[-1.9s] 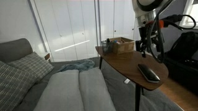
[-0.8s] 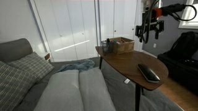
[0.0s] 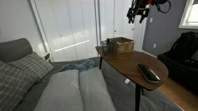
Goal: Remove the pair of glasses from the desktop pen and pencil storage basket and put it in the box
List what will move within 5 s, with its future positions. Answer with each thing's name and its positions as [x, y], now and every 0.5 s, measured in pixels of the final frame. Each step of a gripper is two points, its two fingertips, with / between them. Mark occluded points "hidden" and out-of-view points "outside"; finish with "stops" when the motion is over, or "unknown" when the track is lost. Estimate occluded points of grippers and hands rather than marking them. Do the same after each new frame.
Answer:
gripper: [140, 23]/[130, 23] [137, 22]/[127, 22] [122, 29]/[113, 29] [115, 32]/[107, 34] [113, 34]/[104, 36] [109, 38]/[102, 39] [109, 38]/[103, 39] [108, 38]/[102, 40] [110, 37]/[104, 39] stops

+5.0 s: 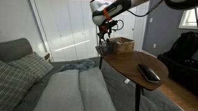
gripper: [109, 37]/[104, 40] [108, 37]/[103, 40] [108, 38]/[107, 39] [109, 34]/[109, 34] [112, 34]/[109, 36] [114, 33]/[107, 37] [115, 33]/[108, 37] [113, 33]/[105, 37] [109, 36]/[104, 38] [108, 37]/[103, 39] [108, 36]/[101, 38]

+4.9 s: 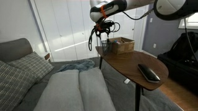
black glasses: [107, 45] [107, 45] [107, 45] [107, 45] [107, 45] [107, 45] [107, 45] [107, 45] [107, 45] [108, 41] [114, 35]
gripper: [108, 37]/[101, 38] [110, 37]/[103, 39] [110, 39]/[103, 40] [109, 39]/[105, 40] [106, 33]/[106, 33] [105, 34]/[102, 35] [109, 37]/[101, 38] [109, 40]/[103, 41] [108, 41]/[106, 41] [107, 37]/[105, 37] [115, 28]/[113, 28]

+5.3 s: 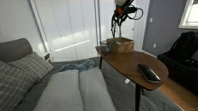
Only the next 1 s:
black glasses: [120, 32] [120, 39] [121, 43]
gripper: [121, 25]/[119, 25] [126, 28]/[121, 30] unknown

